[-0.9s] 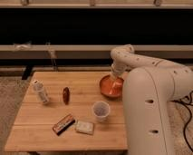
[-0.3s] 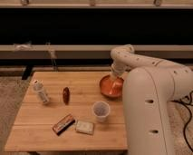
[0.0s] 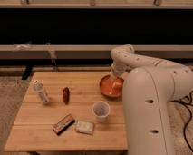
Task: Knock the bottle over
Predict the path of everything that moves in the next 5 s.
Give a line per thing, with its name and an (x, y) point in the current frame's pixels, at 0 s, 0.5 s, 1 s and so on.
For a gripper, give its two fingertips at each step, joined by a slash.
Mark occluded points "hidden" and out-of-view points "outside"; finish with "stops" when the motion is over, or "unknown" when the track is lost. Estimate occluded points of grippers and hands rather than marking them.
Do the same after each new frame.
robot's right gripper: (110, 82)/(118, 76) (110, 82)/(118, 76) (110, 82)/(118, 76) (110, 82)/(118, 76) (100, 79)/(107, 72) (86, 86)/(90, 76) (74, 92)/(75, 79) (67, 100)/(65, 81) (63, 101)/(61, 83) (64, 101)/(62, 82) (63, 93)/(60, 76)

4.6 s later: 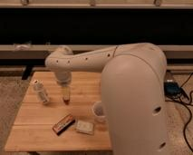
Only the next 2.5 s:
robot's right gripper: (65, 99)/(63, 81) (61, 92)/(57, 75) (51, 91)/(46, 76) (42, 94)/(35, 78) (38, 99)/(30, 84) (45, 101)/(38, 85)

